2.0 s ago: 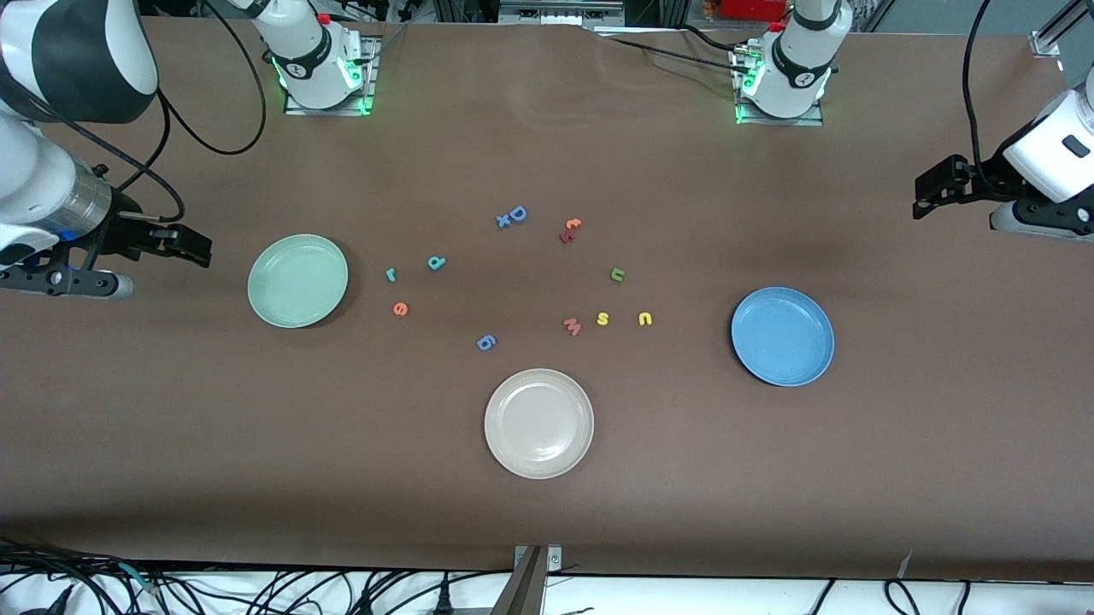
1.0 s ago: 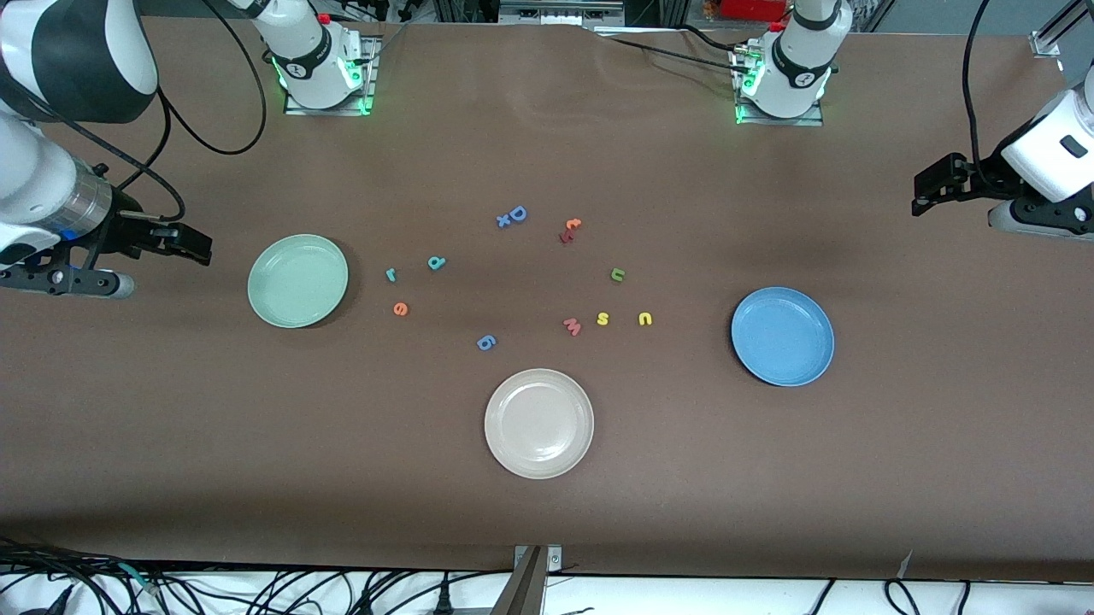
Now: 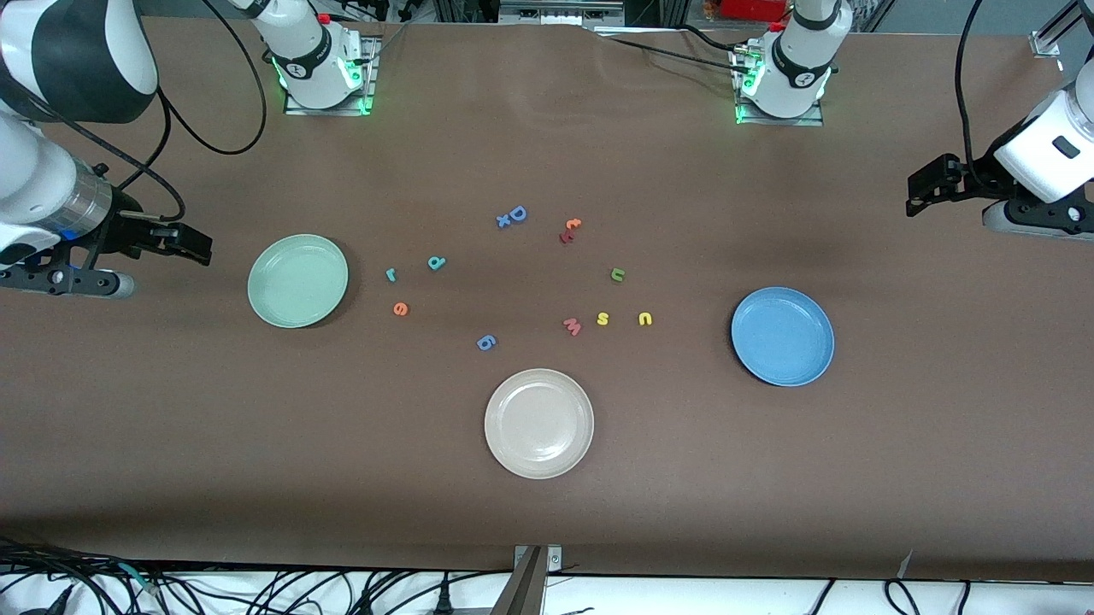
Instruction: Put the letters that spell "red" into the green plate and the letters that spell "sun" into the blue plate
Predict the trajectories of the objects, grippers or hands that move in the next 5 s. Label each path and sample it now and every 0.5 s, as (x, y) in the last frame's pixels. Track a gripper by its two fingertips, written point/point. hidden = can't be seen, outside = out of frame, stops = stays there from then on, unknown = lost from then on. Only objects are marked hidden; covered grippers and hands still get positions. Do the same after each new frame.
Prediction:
robot's left gripper: (909, 211)/(978, 220) (909, 211)/(978, 220) (909, 212)/(978, 220) (908, 213)/(977, 221) (906, 215)/(975, 223) (909, 215)/(978, 223) (907, 215)/(977, 223) (907, 216)/(976, 224) (904, 217)/(973, 225) (855, 223)/(921, 232) (730, 229)/(788, 239)

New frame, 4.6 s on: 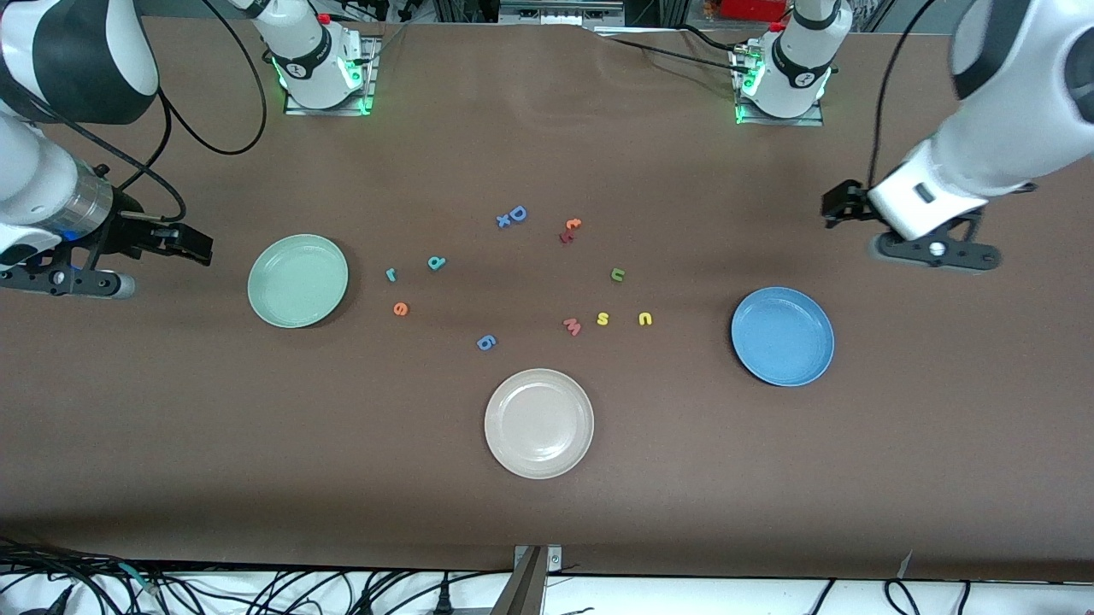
robot's left gripper: (836, 223)/(900, 232) (707, 237)/(761, 248) (642, 276)/(690, 283) (625, 290)/(669, 293) (622, 309)/(665, 310) (623, 313)/(657, 314) (634, 316)/(646, 317) (656, 322)/(669, 323) (723, 337)/(736, 340) (767, 339)/(779, 343) (747, 332)/(779, 344)
robot's right gripper: (144, 254)/(207, 260) (182, 255)/(240, 259) (291, 285)/(343, 289) (340, 314)/(387, 318) (382, 312)/(424, 316) (391, 313)/(419, 316) (391, 312)/(414, 313) (395, 313)/(407, 314) (371, 299)/(385, 300) (290, 279)/(304, 279) (268, 271)/(281, 271)

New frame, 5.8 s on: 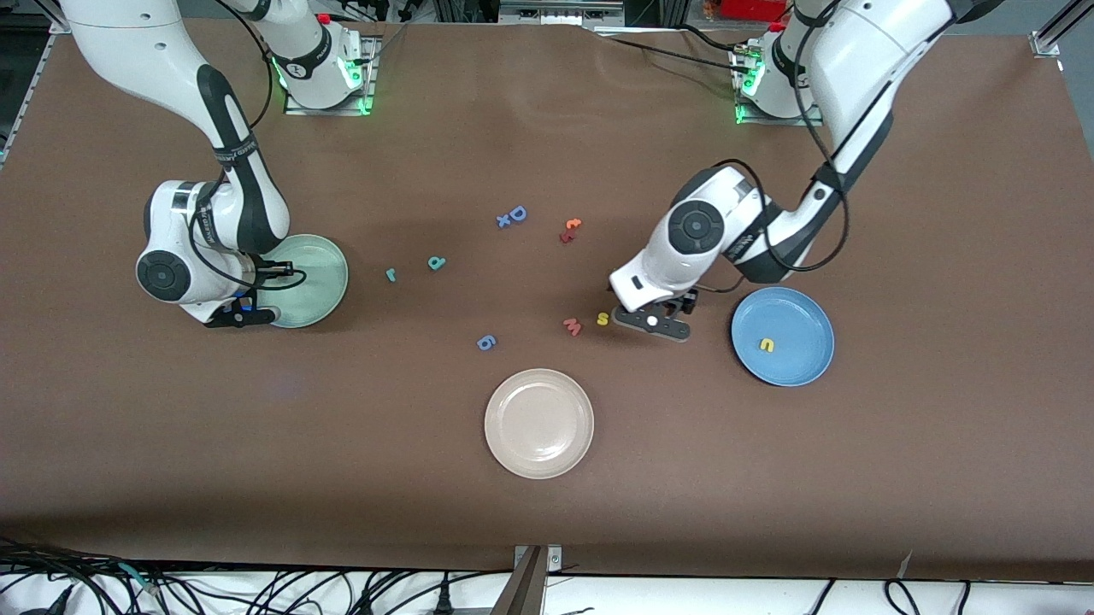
yellow letter s: (602, 318) hidden hidden hidden hidden hidden hidden hidden hidden hidden (774, 319)
robot's left gripper: (621, 296)/(666, 309) (594, 303)/(635, 319) (593, 309)/(624, 324) (609, 326)/(618, 331) (640, 336)/(650, 340) (715, 313)/(726, 316) (785, 314)/(795, 318) (773, 308)/(782, 313) (761, 304)/(786, 317) (689, 276)/(734, 290) (604, 255)/(649, 263)
robot's right gripper: (267, 270)/(286, 269) (277, 268)/(313, 268) (347, 267)/(380, 268) (372, 272)/(395, 274) (378, 273)/(399, 275) (381, 272)/(399, 274) (387, 273)/(395, 273) (350, 261)/(359, 262) (292, 267)/(301, 267) (300, 274)/(308, 274) (289, 276)/(313, 277)

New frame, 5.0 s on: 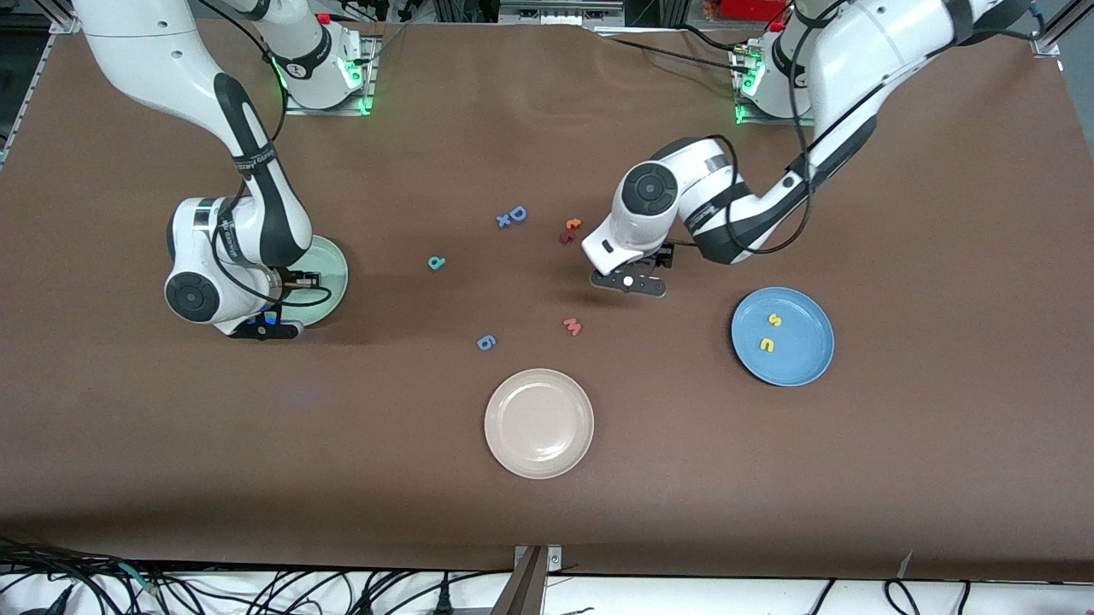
robot's left gripper: (604, 255)/(649, 263) (591, 264)/(633, 270) (601, 272)/(627, 276) (611, 277)/(623, 279) (614, 282)/(626, 284) (658, 281)/(672, 283) (726, 301)/(740, 305) (803, 325)/(816, 331) (798, 335)/(816, 343) (790, 318)/(837, 339) (829, 294)/(890, 311)
robot's right gripper: (289, 276)/(313, 277) (340, 263)/(372, 269) (402, 252)/(431, 264) (416, 250)/(442, 264) (419, 251)/(441, 263) (421, 254)/(442, 267) (422, 255)/(442, 268) (429, 258)/(441, 266) (430, 258)/(440, 265) (407, 246)/(418, 253) (324, 252)/(337, 256)

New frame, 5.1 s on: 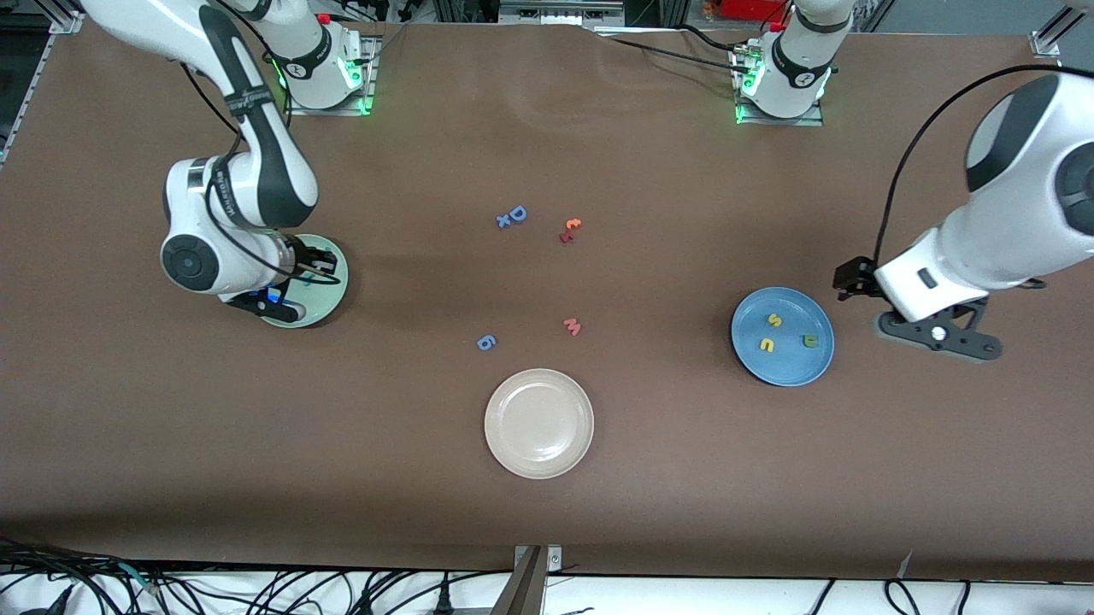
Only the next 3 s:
robot's left gripper: (839, 294)/(902, 311) (861, 296)/(929, 308) (899, 279)/(969, 283) (893, 240)/(962, 242) (903, 222)/(973, 224) (903, 213)/(973, 215) (908, 207)/(978, 209)
robot's right gripper: (316, 253)/(329, 256) (316, 263)/(329, 266) (300, 266)/(332, 273) (240, 245)/(293, 254) (174, 218)/(238, 228) (131, 233)/(193, 241) (111, 236)/(180, 244)

